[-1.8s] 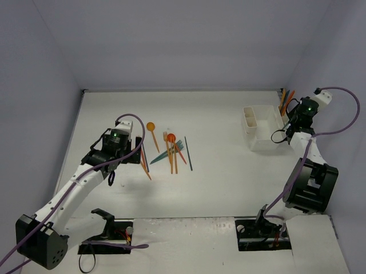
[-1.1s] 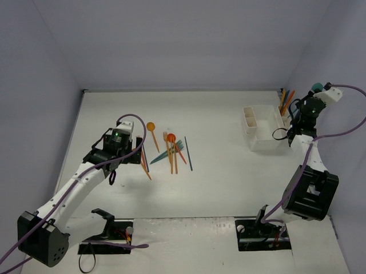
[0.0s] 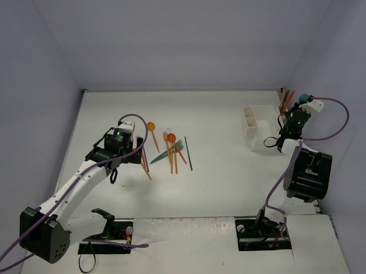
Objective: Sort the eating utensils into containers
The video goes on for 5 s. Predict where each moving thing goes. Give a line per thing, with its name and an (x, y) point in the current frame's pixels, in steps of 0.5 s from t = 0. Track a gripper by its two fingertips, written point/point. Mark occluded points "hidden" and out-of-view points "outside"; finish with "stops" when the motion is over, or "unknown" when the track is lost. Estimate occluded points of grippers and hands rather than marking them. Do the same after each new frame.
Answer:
teal spoon: (296, 109) hidden (290, 114) hidden hidden (291, 114) stops
yellow-orange spoon: (142, 164) (142, 164) (142, 164) (142, 164) (142, 164) (142, 164) (142, 164) (141, 165) (138, 166) (138, 146) (168, 123)
robot's left gripper: (117, 153)/(136, 156) (117, 153)/(136, 155) (118, 153)/(138, 155) (128, 153)/(145, 153) (139, 160)/(146, 158) (141, 170)/(147, 167) (140, 167)/(144, 166) (140, 167)/(144, 166) (139, 169)/(139, 169) (140, 144)/(141, 144) (165, 133)/(165, 133)
robot's right gripper: (298, 106)/(298, 106) (291, 111)/(295, 114) (307, 98)/(317, 106) (285, 101)/(298, 108) (254, 119)/(267, 123) (245, 126)/(259, 129) (241, 128)/(255, 130) (239, 130)/(253, 131) (237, 131)/(251, 132) (215, 123)/(228, 121) (179, 122)/(190, 118)

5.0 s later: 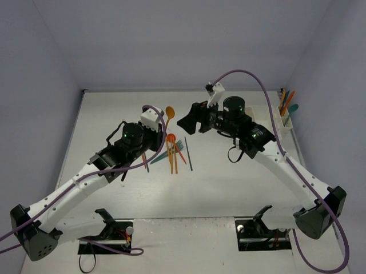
yellow-orange spoon: (168, 123) (177, 120) (180, 120) (221, 106) (281, 93) (300, 100) (291, 111) (289, 113) hidden hidden hidden
robot's left gripper: (165, 133)/(165, 133) (176, 130)/(176, 131) (180, 129)/(180, 129) (166, 129)/(181, 133) (137, 144)/(155, 143) (136, 148)/(153, 147) (138, 149)/(156, 148) (142, 150)/(159, 148) (151, 140)/(161, 138) (152, 140)/(158, 139) (153, 141)/(154, 141)
robot's right gripper: (179, 122)/(189, 118) (174, 121)/(182, 118) (178, 118)/(178, 118) (222, 100)/(222, 100) (285, 90)/(286, 90) (299, 99)/(299, 99) (291, 110)/(292, 110) (295, 95)/(305, 101) (257, 102)/(268, 105) (245, 112)/(257, 115) (244, 116)/(256, 118)

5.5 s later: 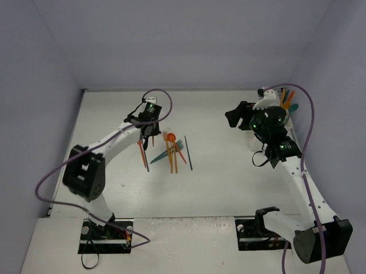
yellow-orange spoon: (153, 128) (188, 114) (195, 113) (210, 111) (270, 93) (287, 98) (291, 107) (292, 112) stops
robot's left gripper: (155, 131)/(155, 131) (185, 123)/(185, 123) (191, 124)/(191, 124) (185, 122)/(196, 126) (155, 134)/(172, 135) (138, 149)/(156, 148) (138, 152)/(156, 151) (140, 153)/(157, 151) (165, 147)/(177, 145) (183, 155)/(189, 153) (177, 158)/(182, 157)
robot's right gripper: (227, 114)/(237, 114) (188, 114)/(197, 112) (187, 113)/(192, 112) (198, 111)/(198, 111) (273, 89)/(273, 89) (298, 100)/(298, 100) (293, 107)/(294, 108) (287, 104)/(295, 108) (266, 90)/(276, 94) (244, 112)/(255, 115) (238, 121)/(250, 123)

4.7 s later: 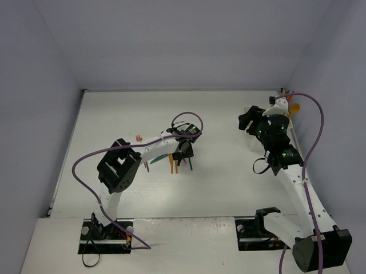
red-orange spoon: (177, 147) (177, 147) (176, 147) (181, 135) (194, 121) (202, 116) (223, 112) (269, 102) (298, 98) (296, 104) (291, 111)
robot's left gripper: (180, 158)/(186, 157) (177, 156)/(181, 155) (177, 156)/(177, 155) (181, 141)/(181, 141) (191, 135)/(191, 135) (201, 131)/(202, 131) (200, 131)/(207, 133) (145, 133)/(162, 131) (111, 145)/(130, 143) (107, 148)/(127, 147) (107, 149)/(126, 147)
robot's right gripper: (241, 117)/(252, 120) (237, 122)/(249, 124) (236, 123)/(249, 125) (227, 123)/(239, 124) (205, 117)/(215, 117) (196, 121)/(201, 121) (211, 117)/(211, 117) (271, 100)/(271, 100) (297, 98)/(297, 98) (294, 105)/(294, 105) (291, 110)/(293, 111)

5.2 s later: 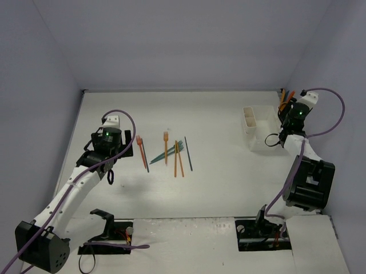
dark teal chopstick: (188, 153) (188, 153) (188, 153) (188, 153) (188, 153) (189, 153) (215, 112) (258, 89) (253, 93) hidden hidden
robot's right gripper: (289, 110)/(295, 113) (273, 93)/(283, 96) (205, 131)/(214, 130) (188, 142)/(194, 141) (186, 150)/(190, 149) (189, 150)/(189, 150) (211, 115)/(211, 115) (258, 86)/(258, 86) (253, 92)/(253, 92) (248, 103)/(253, 104) (219, 103)/(227, 103)

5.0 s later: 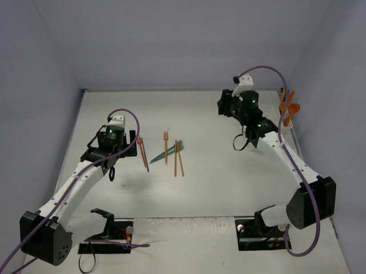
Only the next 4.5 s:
orange chopstick: (180, 159) (180, 159) (181, 159) (186, 154) (214, 128) (242, 103) (250, 99) hidden (248, 103) (248, 103)
robot's right gripper: (219, 103)/(227, 103) (181, 154)/(188, 153) (180, 160)/(184, 159) (183, 156)/(183, 156) (226, 98)/(226, 98) (252, 90)/(252, 90) (251, 100)/(251, 100) (243, 100)/(253, 100) (197, 140)/(208, 138) (177, 160)/(184, 158)

